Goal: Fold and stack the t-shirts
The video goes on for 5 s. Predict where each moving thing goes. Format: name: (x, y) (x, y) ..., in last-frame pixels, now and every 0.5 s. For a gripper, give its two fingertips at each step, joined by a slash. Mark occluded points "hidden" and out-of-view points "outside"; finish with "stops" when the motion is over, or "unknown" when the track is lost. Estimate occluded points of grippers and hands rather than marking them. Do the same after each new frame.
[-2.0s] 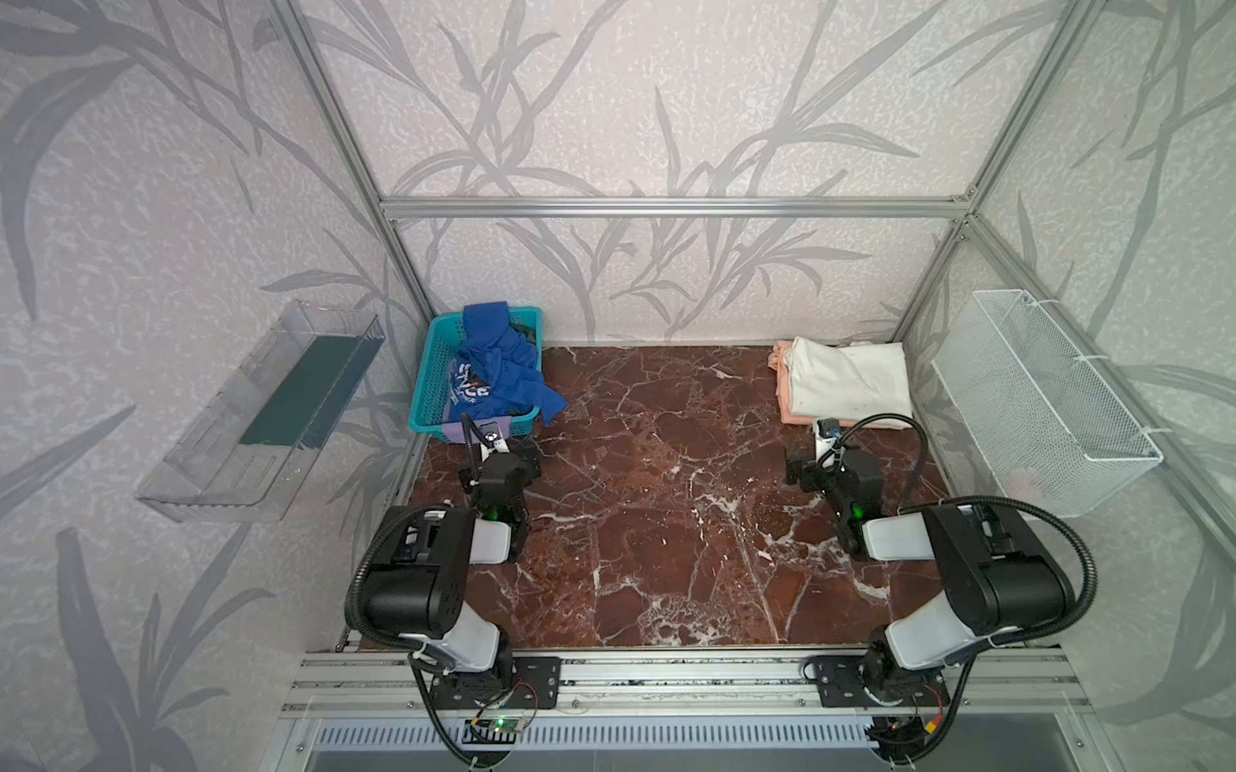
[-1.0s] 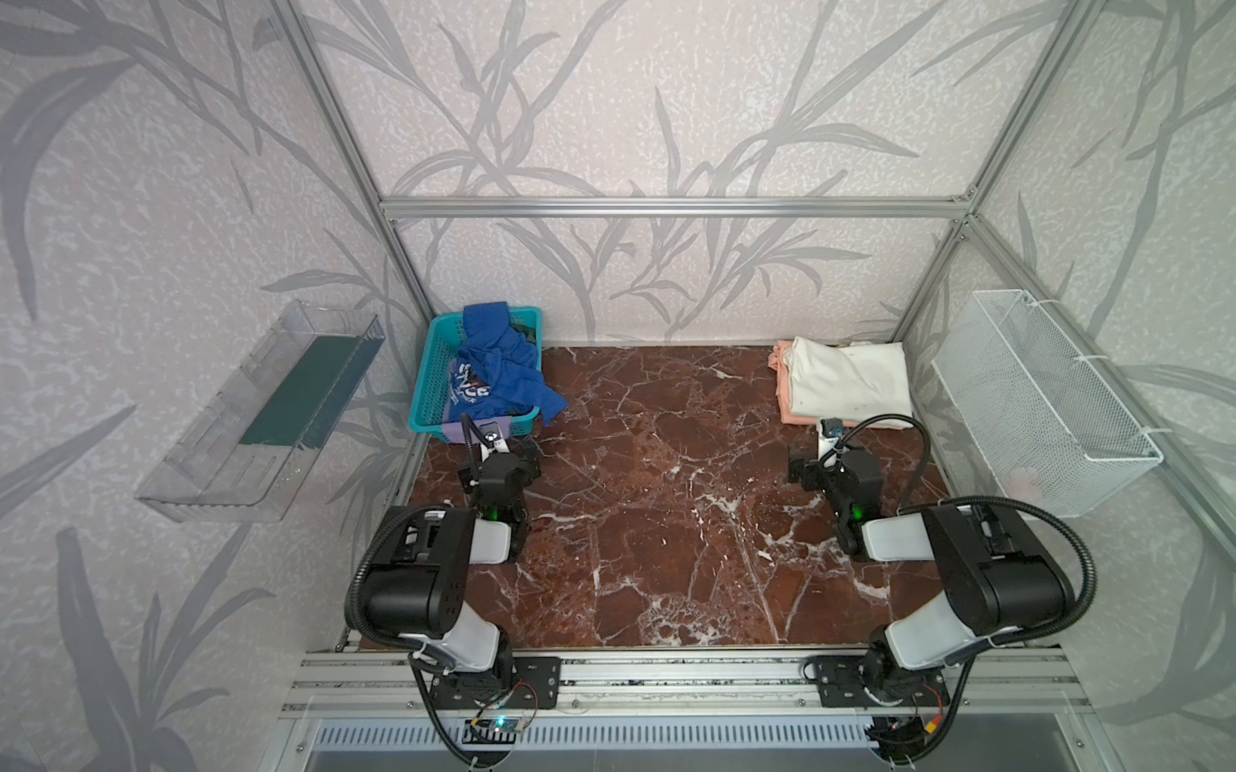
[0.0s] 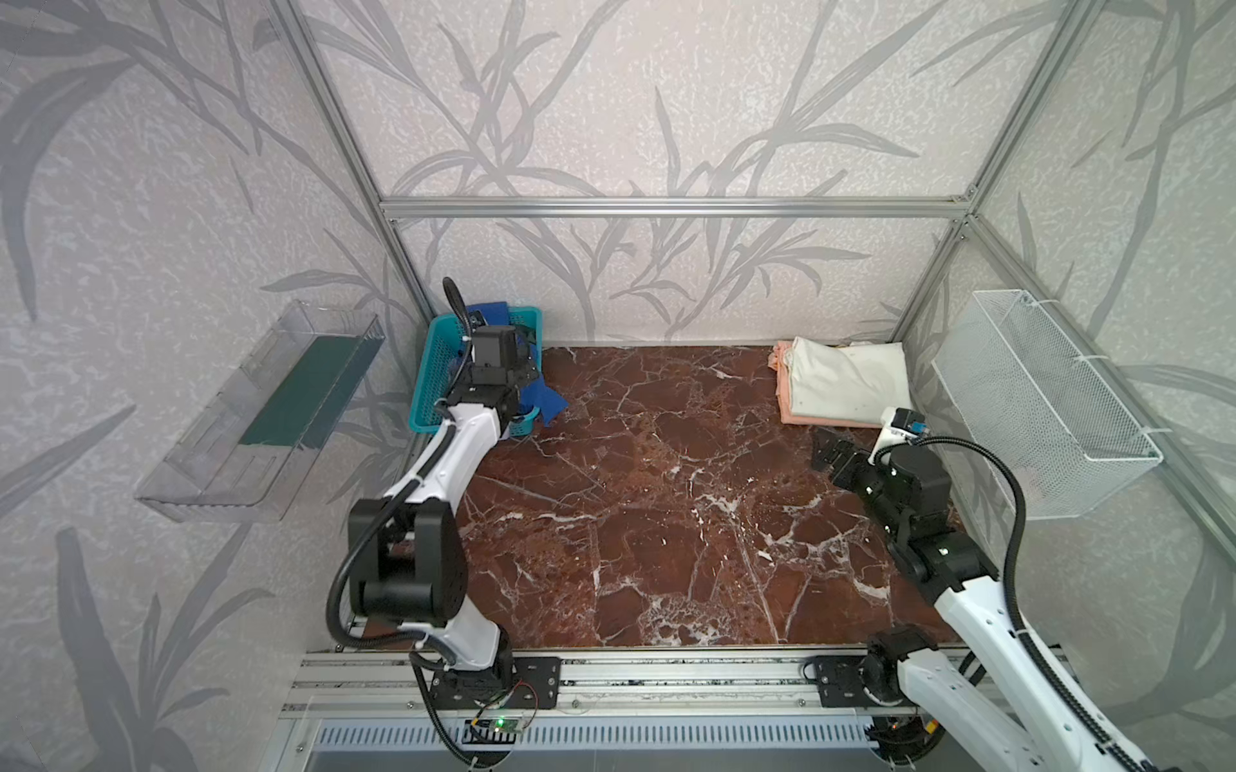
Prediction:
blue t-shirt: (500, 367) (500, 367) (502, 367) (528, 366) (589, 359) (627, 390) (645, 428) (654, 461) (634, 467) (634, 459) (654, 418)
left gripper: (496, 361)/(523, 361) (498, 356)/(518, 356) (507, 357)/(516, 357) (535, 332)/(542, 333) (603, 295)/(609, 298) (624, 303)/(630, 307) (602, 375)/(609, 379) (577, 437)/(586, 442) (553, 458)/(567, 465) (551, 451)/(559, 455) (534, 412)/(542, 415)
right gripper: (815, 454)/(834, 436) (809, 483)/(828, 466) (805, 496)/(823, 479) (802, 500)/(820, 482) (800, 495)/(817, 478) (794, 500)/(810, 482) (779, 515)/(791, 495) (755, 530)/(764, 508) (705, 537)/(710, 518) (711, 510)/(713, 503) (769, 448)/(773, 441)

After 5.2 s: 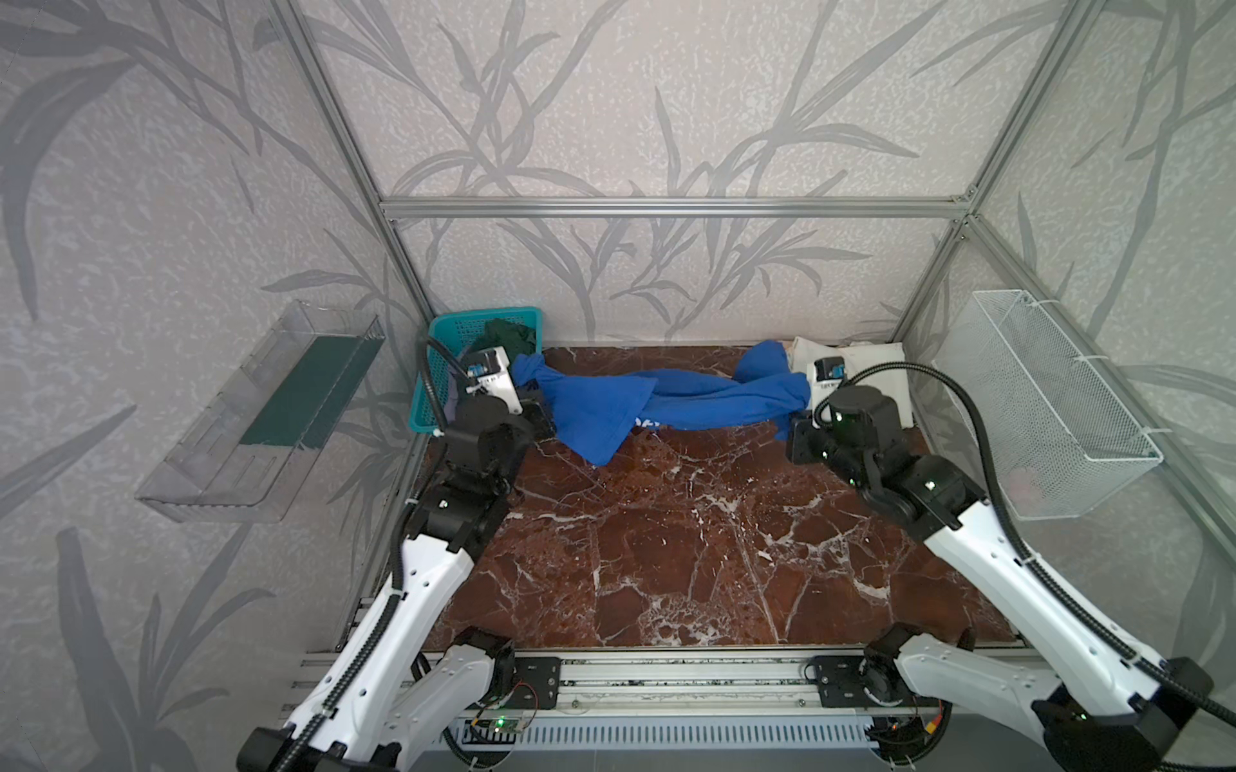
blue t-shirt: (662, 401) (657, 481) (657, 481) (658, 481) (652, 479) (643, 477) stops
left gripper: (527, 396)/(535, 400) (545, 504)/(552, 508) (559, 510)/(567, 515) (573, 516)/(582, 523) (551, 528)/(559, 534) (519, 540)/(527, 546) (519, 534)/(533, 542) (540, 504)/(562, 515) (597, 452)/(616, 465) (633, 441)/(647, 454) (650, 441)/(661, 455)
right gripper: (792, 423)/(798, 417) (788, 525)/(794, 517) (762, 495)/(770, 487) (735, 465)/(746, 458) (724, 444)/(736, 438) (717, 425)/(728, 421) (735, 423)/(749, 418) (748, 457)/(762, 451) (753, 490)/(765, 482) (760, 499)/(770, 489) (761, 502)/(769, 491)

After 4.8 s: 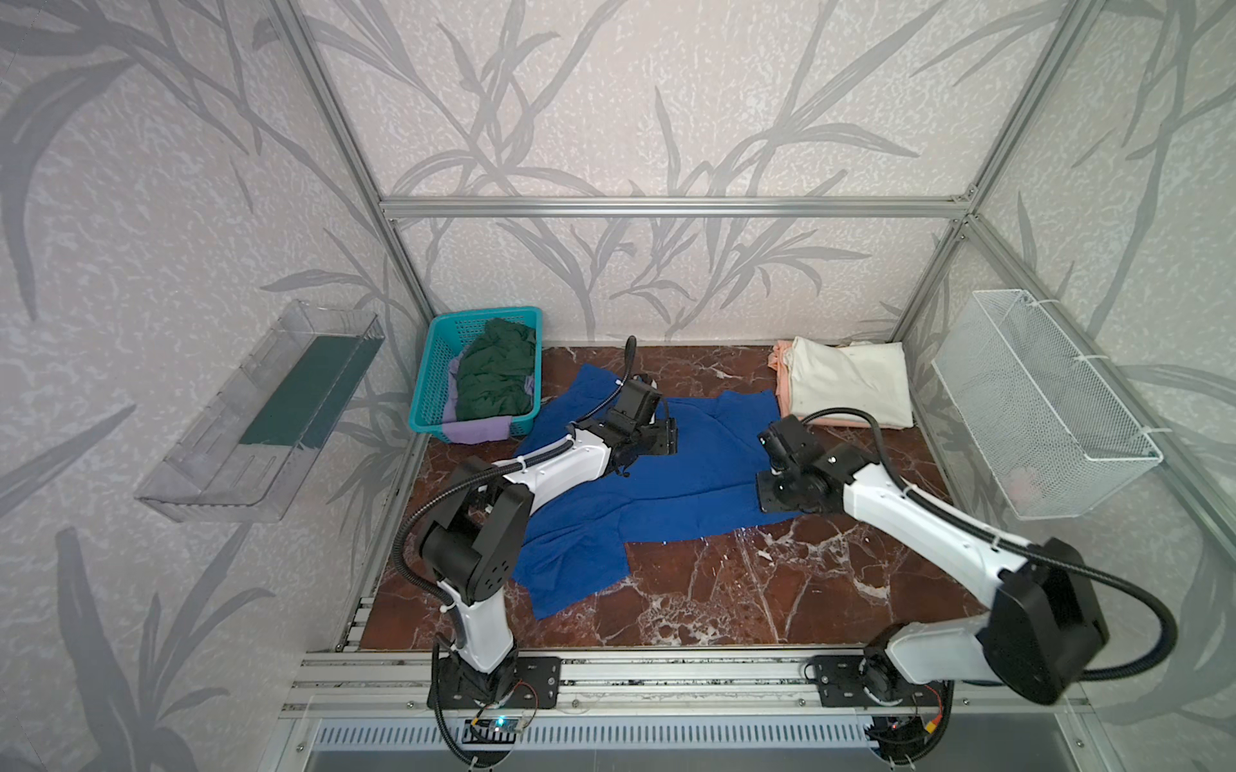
left gripper: (655, 434)/(666, 448) (642, 451)/(653, 465) (629, 468)/(641, 482) (616, 484)/(628, 500) (611, 484)/(621, 498) (615, 481)/(624, 494) (626, 474)/(633, 487) (637, 468)/(643, 480) stops
right gripper: (765, 504)/(772, 492) (755, 499)/(763, 488) (745, 495)/(754, 484) (736, 490)/(745, 481) (727, 465)/(739, 457) (736, 467)/(747, 460) (756, 487)/(766, 480) (776, 507)/(784, 500) (793, 525)/(801, 517) (806, 545)/(814, 537) (815, 561)/(823, 552)

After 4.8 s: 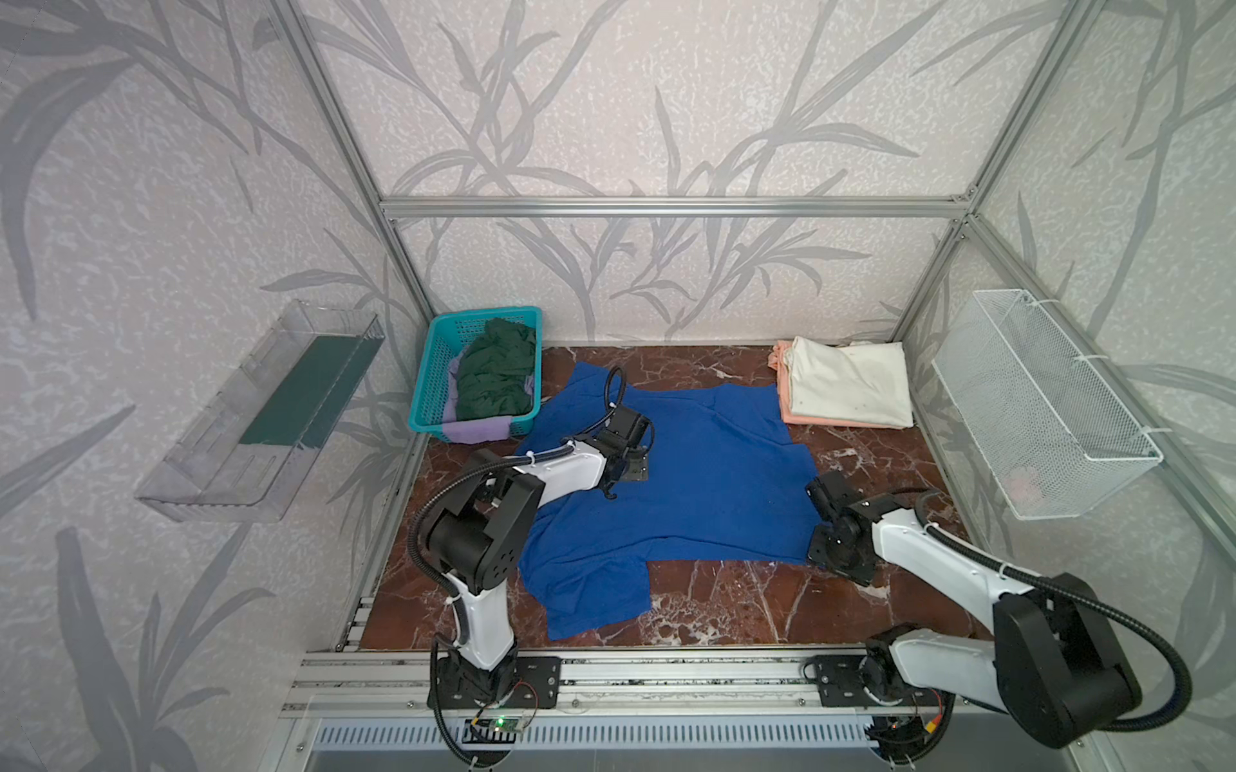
left gripper: (633, 465)/(639, 477) (630, 471)/(637, 482) (630, 508)/(635, 521) (631, 545)/(633, 560) (635, 577)/(635, 592) (636, 594)/(636, 608) (631, 577)/(631, 591) (614, 501)/(621, 514) (611, 463)/(620, 477) (610, 432)/(620, 446) (614, 429)/(624, 442)
right gripper: (813, 560)/(821, 552) (813, 555)/(821, 545) (792, 521)/(801, 512) (771, 487)/(781, 478) (757, 469)/(767, 460) (754, 474)/(764, 464) (749, 463)/(759, 454) (737, 421)/(756, 414) (736, 402)/(757, 397) (736, 386)/(759, 382) (738, 390)/(761, 386)

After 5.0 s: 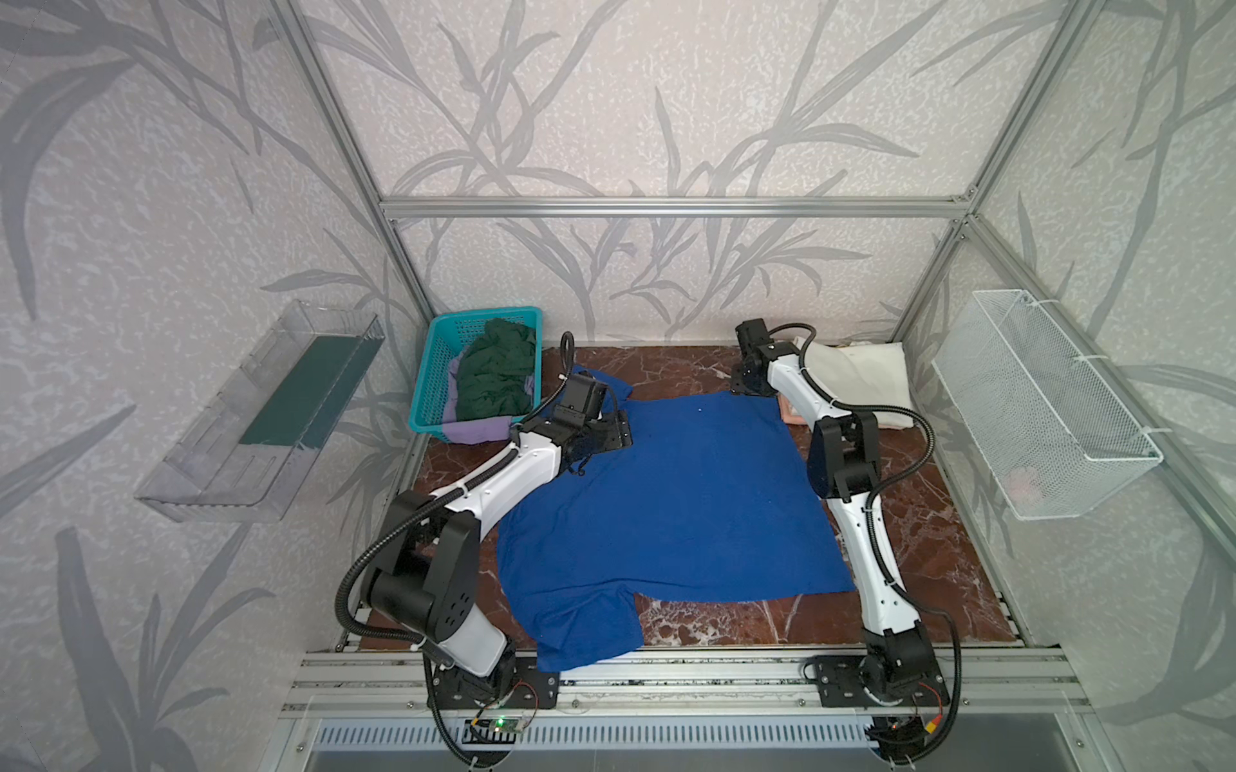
left gripper: (614, 428)/(624, 442) (614, 428)/(624, 442) (614, 428)/(624, 442) (615, 417)/(626, 430) (606, 396)/(625, 403) (597, 386)/(619, 389) (590, 383)/(610, 385) (585, 380)/(598, 382) (581, 379)/(589, 381) stops
right gripper: (738, 390)/(761, 386) (745, 397)/(759, 395) (750, 401)/(759, 399) (753, 394)/(760, 392) (761, 392)/(769, 391) (767, 396)/(774, 395) (767, 398)/(775, 396) (761, 390)/(769, 388) (757, 385)/(764, 383) (757, 384)/(764, 382) (763, 376)/(771, 374)

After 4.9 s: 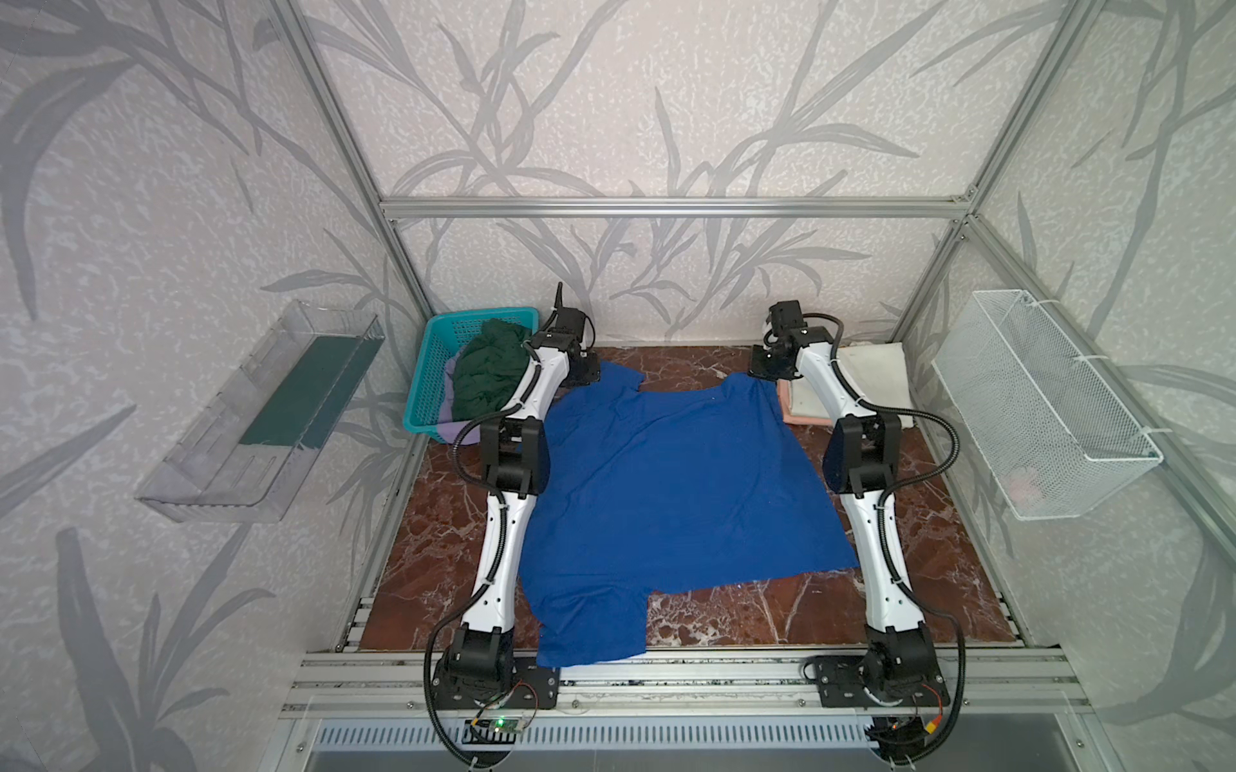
blue t-shirt: (664, 492) (662, 492) (662, 491) (663, 496) (664, 507) (667, 515) (668, 517) (668, 517) (664, 518) stops
left gripper: (579, 378)/(587, 380) (572, 363)/(579, 365) (564, 376)/(572, 378) (564, 398)/(572, 400) (572, 426)/(580, 430) (574, 459)/(582, 463) (572, 474)/(581, 478) (582, 464)/(594, 472) stops
right gripper: (763, 376)/(771, 374) (763, 374)/(771, 372) (764, 376)/(772, 374) (765, 384)/(772, 382) (766, 399)/(772, 396) (771, 413)/(777, 410) (776, 430)/(783, 425) (771, 436)/(786, 429) (770, 449)/(785, 441) (768, 459)/(784, 451) (764, 433)/(779, 425)

